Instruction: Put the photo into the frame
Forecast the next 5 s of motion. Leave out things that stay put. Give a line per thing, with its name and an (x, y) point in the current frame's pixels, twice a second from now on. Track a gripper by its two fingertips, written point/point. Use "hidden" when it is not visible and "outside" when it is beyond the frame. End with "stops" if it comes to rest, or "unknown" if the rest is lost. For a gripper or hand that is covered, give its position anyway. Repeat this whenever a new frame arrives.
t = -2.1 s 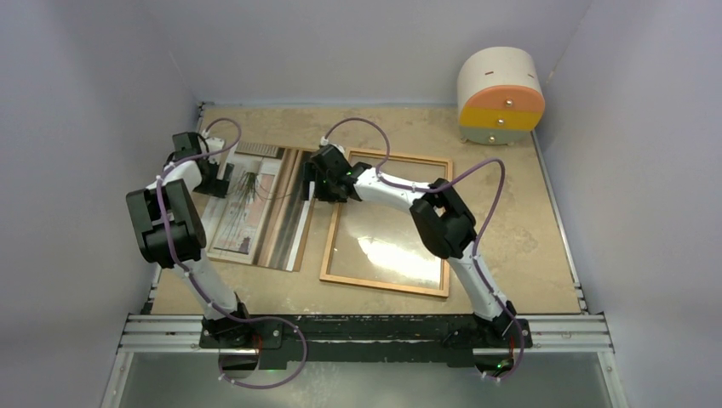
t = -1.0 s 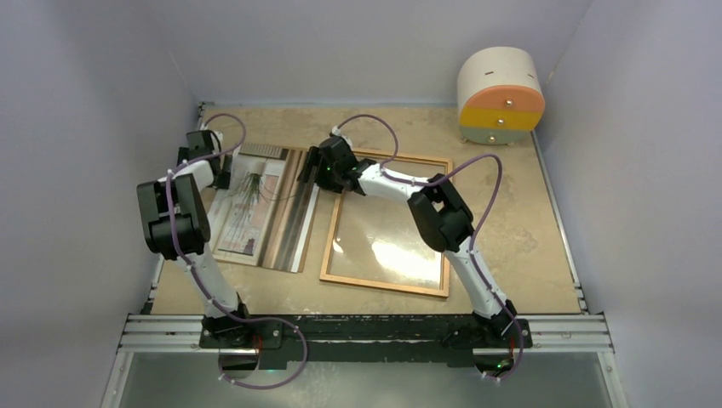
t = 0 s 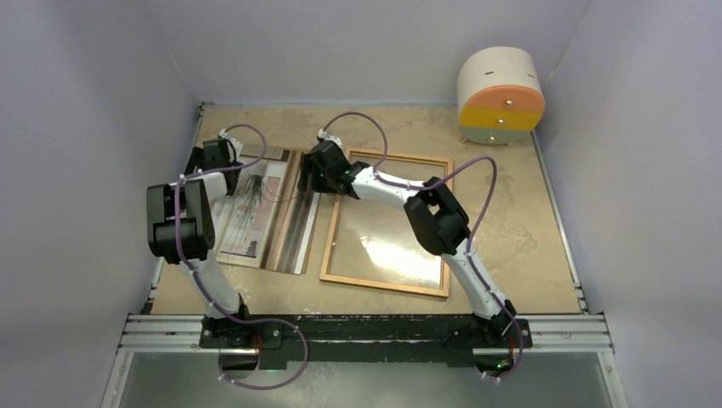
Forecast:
robot's right gripper: (298, 187)/(320, 187) (297, 191)/(319, 188) (290, 191)/(312, 186) (302, 183)/(320, 186) (304, 176)/(323, 179) (311, 170)/(332, 173) (313, 168)/(330, 171) (316, 169)/(328, 170) (311, 165)/(323, 166) (316, 169)/(321, 170) (310, 164)/(312, 165)

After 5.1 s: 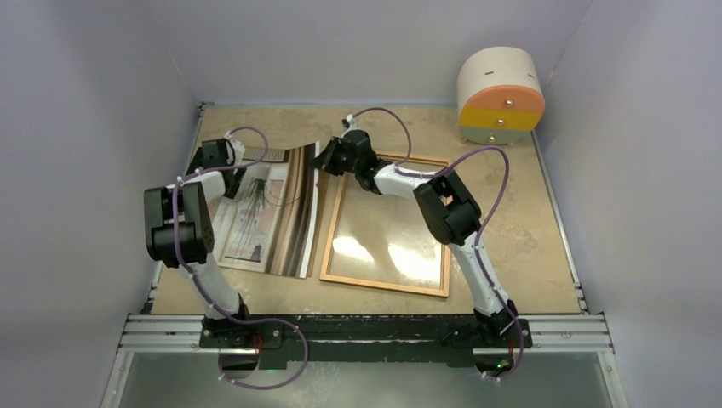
printed photo: (270, 208) (293, 184) (438, 160) (486, 200) (436, 219) (413, 223) (406, 225) (404, 226) (403, 226) (387, 225) (382, 224)
robot's left gripper: (192, 179)/(221, 191) (165, 144)/(202, 155) (200, 160)/(233, 174) (199, 159)/(232, 173) (200, 164)/(234, 178) (201, 166)/(234, 181) (201, 166)/(234, 181) (202, 169)/(235, 183) stops
robot's right gripper: (310, 164)/(311, 165) (323, 129)/(323, 129) (472, 107)/(472, 107) (451, 119)/(451, 119) (393, 157)/(393, 157) (378, 158)/(378, 158) (385, 160)/(385, 160) (394, 163)/(394, 163) (390, 164)/(390, 164) (382, 155)/(382, 155) (381, 152)/(381, 152)

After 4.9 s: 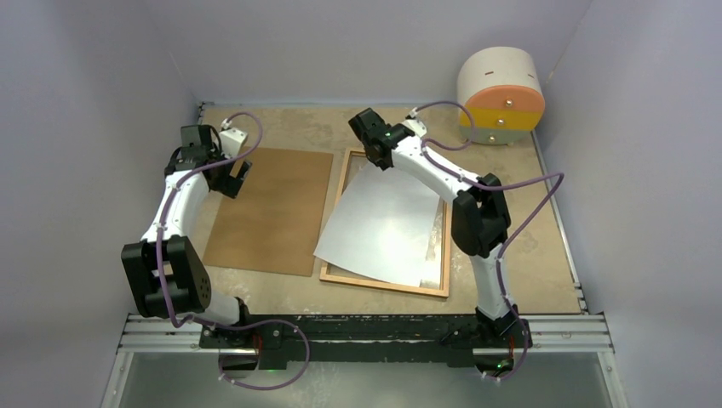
robot's left gripper: (201, 174)/(233, 189) (201, 173)/(233, 189) (201, 174)/(233, 189) (201, 174)/(233, 189) (201, 174)/(233, 189) (201, 174)/(233, 189) (200, 174)/(232, 189) (169, 182)/(203, 191) (174, 193)/(206, 199) (190, 194)/(221, 199) (196, 191)/(225, 200)
robot's right gripper: (382, 154)/(382, 154) (371, 152)/(371, 152) (358, 158)/(358, 158) (360, 163)/(360, 163) (368, 166)/(368, 166) (350, 167)/(379, 168) (343, 159)/(373, 162) (298, 177)/(328, 182) (299, 200)/(328, 205) (302, 200)/(330, 207) (297, 195)/(323, 206)

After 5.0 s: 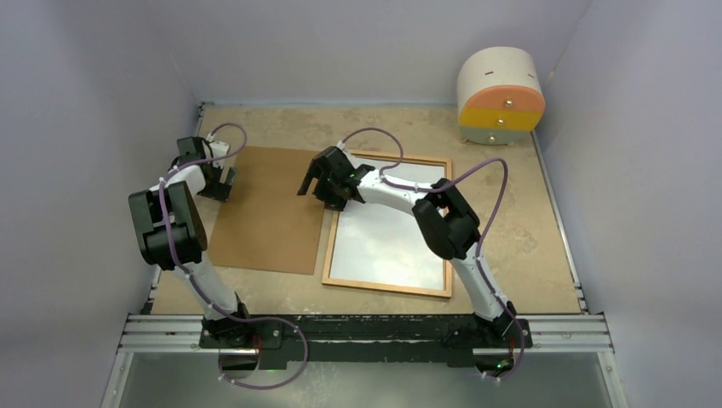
brown backing board: (274, 207) (258, 197) (262, 196) (276, 181) (291, 167) (309, 148) (318, 153) (310, 148) (306, 148) stops
robot's left gripper: (196, 191)/(225, 200) (191, 187)/(220, 198) (209, 191)/(237, 201) (215, 190)/(244, 200) (195, 163)/(228, 178) (242, 155)/(259, 193) (265, 189)/(268, 227) (271, 183)/(278, 206) (237, 142)/(268, 175) (229, 140)/(269, 175) (240, 146)/(272, 183)
robot's right gripper: (298, 195)/(322, 206) (286, 173)/(302, 187) (270, 179)/(284, 191) (298, 191)/(299, 192) (312, 182)/(312, 182) (337, 137)/(337, 137) (349, 148)/(349, 148) (349, 145)/(349, 145) stops

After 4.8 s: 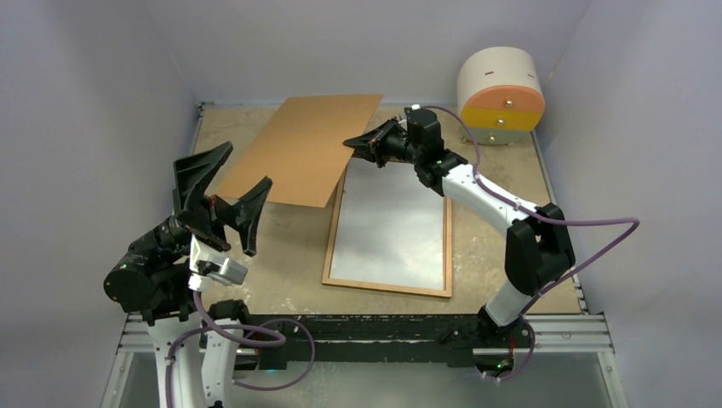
brown backing board: (305, 149) (303, 150) (293, 157) (279, 167) (277, 167) (279, 162) (276, 169) (276, 166) (295, 164) (323, 146) (369, 164)
robot's left gripper: (231, 142)/(270, 178) (267, 181)/(271, 215) (265, 184)/(269, 214) (263, 187)/(265, 192) (261, 181)/(262, 183) (261, 174)/(261, 176) (262, 178)/(263, 180) (261, 175)/(262, 182) (210, 90)/(247, 126) (192, 81)/(237, 112) (204, 111)/(242, 134)
robot's right gripper: (345, 143)/(345, 143) (345, 144)/(345, 144) (332, 152)/(332, 152) (324, 159)/(324, 159) (332, 160)/(353, 164) (343, 189)/(354, 152) (325, 200)/(330, 162) (323, 173)/(323, 173) (315, 166)/(315, 166) (328, 130)/(328, 130) (392, 139)/(392, 139)

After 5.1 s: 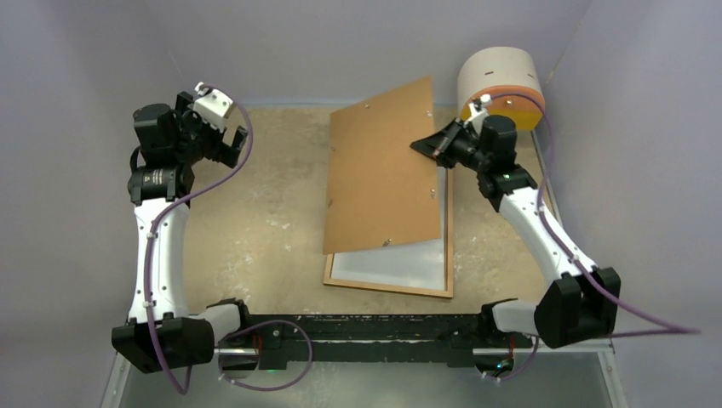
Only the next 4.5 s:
brown backing board: (384, 172) (398, 194) (398, 199) (397, 203) (394, 203) (394, 207) (393, 212) (393, 213) (392, 211) (392, 206)
robot's left gripper: (209, 118)/(244, 139) (230, 154)/(258, 174) (242, 168)/(267, 188) (249, 180)/(273, 200) (249, 184)/(272, 205) (251, 185)/(274, 205) stops
robot's right gripper: (412, 144)/(412, 144) (432, 167)/(432, 167) (429, 174)/(429, 174) (431, 180)/(431, 180) (429, 181)/(429, 181) (428, 187)/(428, 187) (427, 189)/(427, 189) (426, 191)/(426, 191) (424, 189)/(424, 189) (425, 185)/(425, 185)

